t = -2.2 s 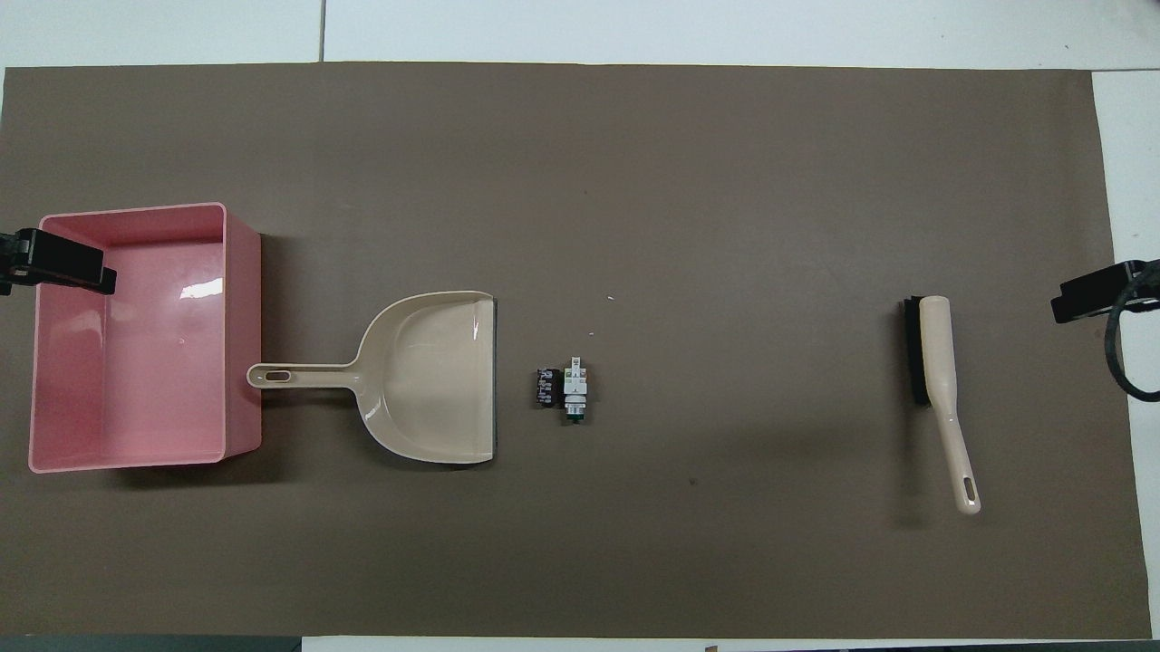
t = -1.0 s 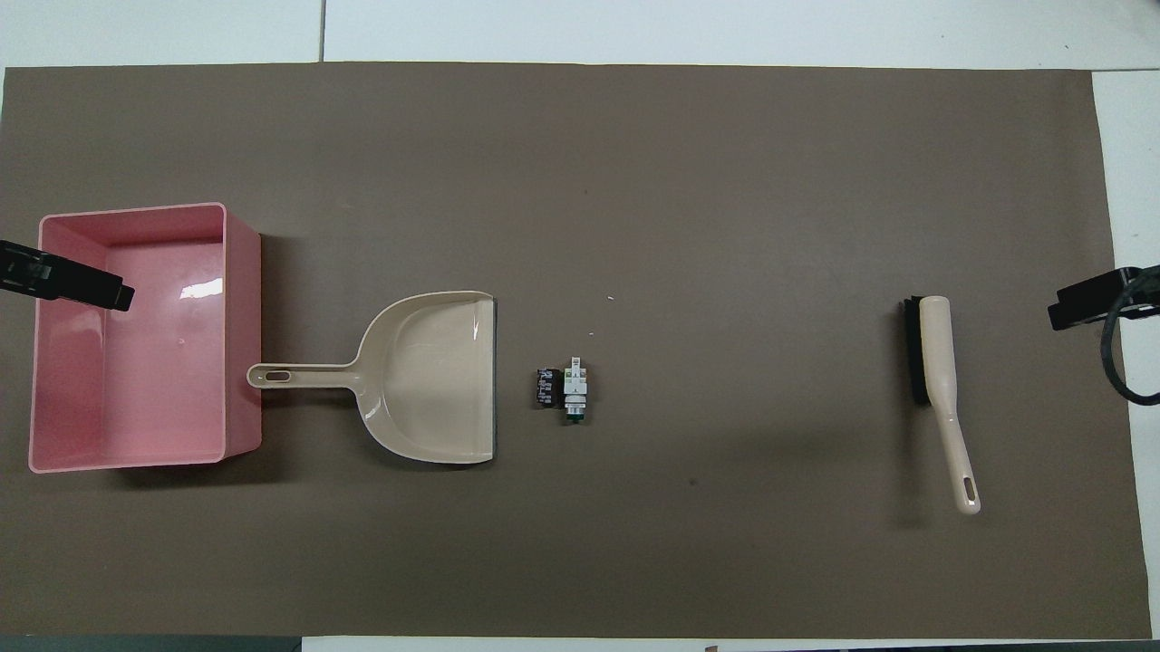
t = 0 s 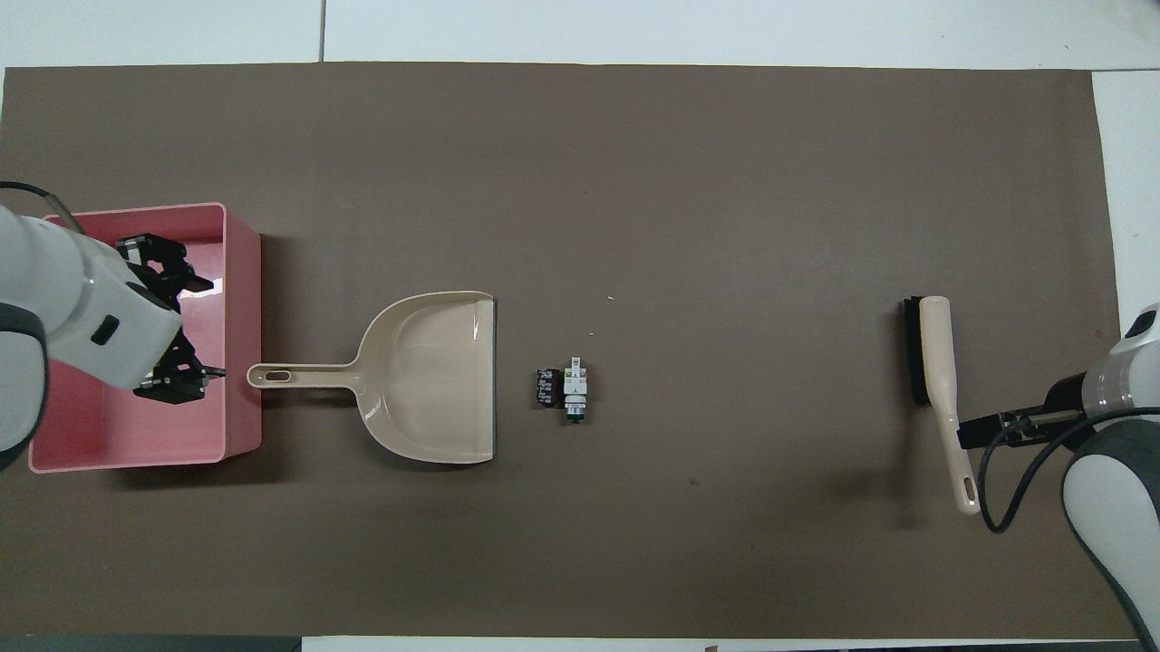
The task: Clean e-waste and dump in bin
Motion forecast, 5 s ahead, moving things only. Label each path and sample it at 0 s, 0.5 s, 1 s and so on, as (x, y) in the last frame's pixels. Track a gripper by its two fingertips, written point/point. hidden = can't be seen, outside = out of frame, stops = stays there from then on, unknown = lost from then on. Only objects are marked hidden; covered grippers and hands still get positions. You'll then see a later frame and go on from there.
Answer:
beige dustpan: (413, 377) (413, 377) (413, 377) (413, 377) (413, 376) (408, 368) (399, 372) (421, 380) (429, 384) (435, 387) (437, 388)
beige hand brush: (939, 388) (939, 388) (939, 388) (939, 388) (939, 388) (939, 388) (939, 388) (939, 387) (917, 379) (836, 383) (746, 410)
robot's left gripper: (204, 367)/(192, 286) (318, 379)/(314, 311) (323, 395)/(320, 331) (326, 406)/(322, 346) (335, 388)/(333, 359) (335, 385)/(333, 362) (311, 377)/(312, 353) (337, 383)/(339, 359) (349, 390)/(351, 366) stops
robot's right gripper: (1046, 429)/(968, 438) (1024, 430)/(955, 438) (1005, 436)/(944, 443) (995, 442)/(940, 448) (985, 443)/(943, 448) (983, 446)/(941, 450) (980, 449)/(941, 453) (969, 450)/(947, 452) (963, 443)/(944, 445) (873, 451)/(851, 453) (755, 488)/(734, 489)

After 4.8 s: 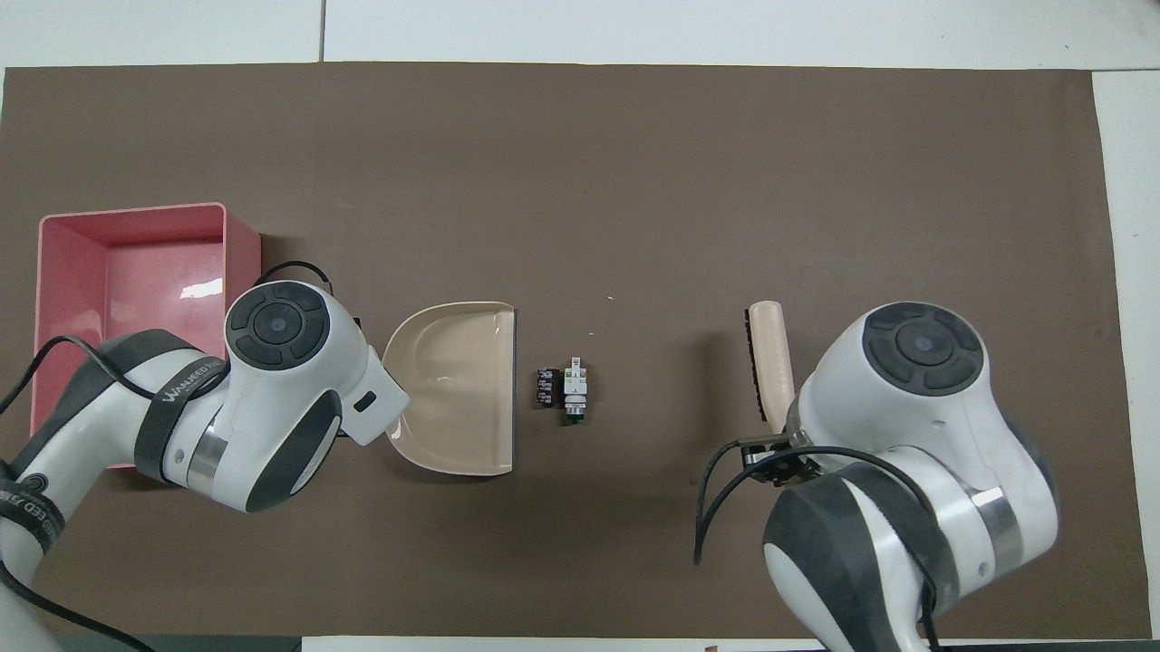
beige hand brush: (776, 397) (716, 424) (680, 428) (650, 426) (621, 420) (587, 420) (562, 422) (531, 417) (516, 415) (511, 421) (556, 409)
black capacitor: (547, 388) (547, 388) (547, 388) (547, 388) (547, 388) (544, 388) (522, 388) (487, 386) (417, 388) (418, 388) (437, 386)
white and orange push-button switch: (575, 389) (575, 389) (575, 389) (575, 389) (575, 389) (564, 389) (542, 389) (507, 388) (493, 386) (486, 386) (481, 386)
robot's right gripper: (807, 473)/(785, 475) (726, 503)/(705, 504) (699, 502)/(680, 504) (675, 493)/(656, 494) (643, 488)/(624, 490) (604, 489)/(585, 489) (577, 493)/(558, 493) (541, 487)/(522, 486) (522, 485)/(503, 483) (509, 492)/(491, 490) (562, 486)/(543, 485)

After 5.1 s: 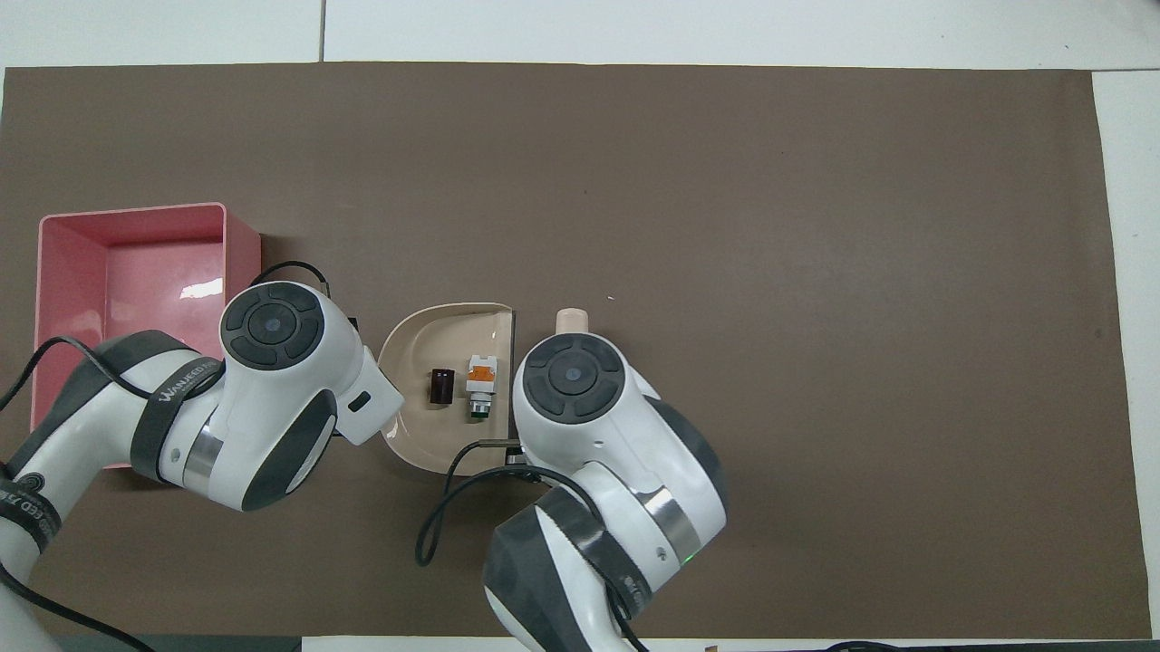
beige dustpan: (433, 388) (417, 372) (349, 344) (196, 306) (63, 298) (21, 288) (47, 287) (45, 292) (74, 294) (209, 309) (377, 337)
beige hand brush: (569, 406) (758, 362) (911, 368) (946, 369) (939, 368) (941, 370) (939, 374) (938, 378) stops
black capacitor: (442, 386) (448, 372) (382, 345) (199, 316) (25, 325) (12, 311) (127, 292) (208, 316) (205, 342) hidden hidden
white and orange push-button switch: (480, 386) (475, 369) (412, 341) (262, 300) (110, 292) (73, 283) (183, 288) (208, 275) (207, 268) hidden hidden
robot's left gripper: (350, 394)/(351, 370) (336, 382)/(337, 358) (258, 359)/(260, 332) (81, 333)/(80, 304) outside outside outside outside outside (95, 308)/(99, 279) (312, 341)/(315, 316)
robot's right gripper: (587, 479)/(567, 479) (780, 441)/(758, 441) (945, 442)/(925, 442) (972, 438)/(952, 439) (973, 432)/(954, 435) (975, 434)/(955, 436) (973, 438)/(954, 440) (970, 443)/(951, 445) (972, 445)/(953, 447) (993, 438)/(939, 442) (1026, 391)/(950, 400)

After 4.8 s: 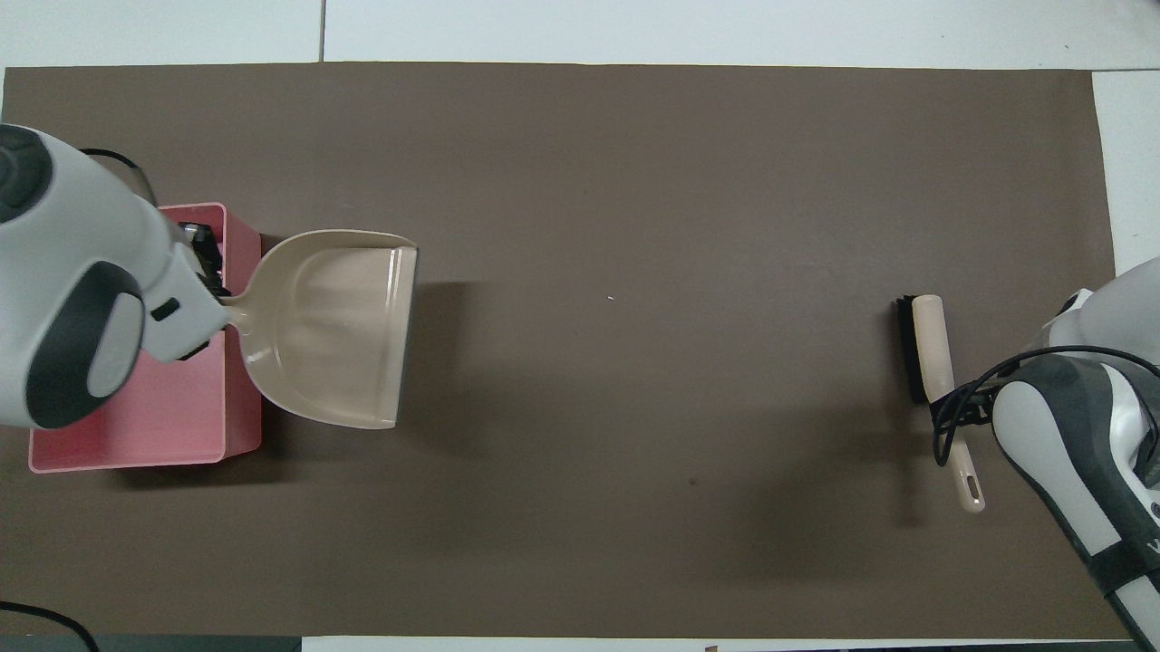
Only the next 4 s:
beige dustpan: (312, 326) (443, 348) (473, 361) stops
robot's left gripper: (221, 322)/(226, 295) (358, 349)/(361, 325) (390, 361)/(393, 338) (400, 378)/(396, 335) (346, 391)/(308, 329) (298, 345)/(221, 330) (164, 272)/(74, 277) (99, 276)/(2, 284) (98, 291)/(1, 298)
robot's right gripper: (1014, 417)/(943, 422) (1051, 361)/(971, 370) outside/(1061, 325) outside/(1124, 329) outside/(1101, 310) outside/(1090, 301) stops

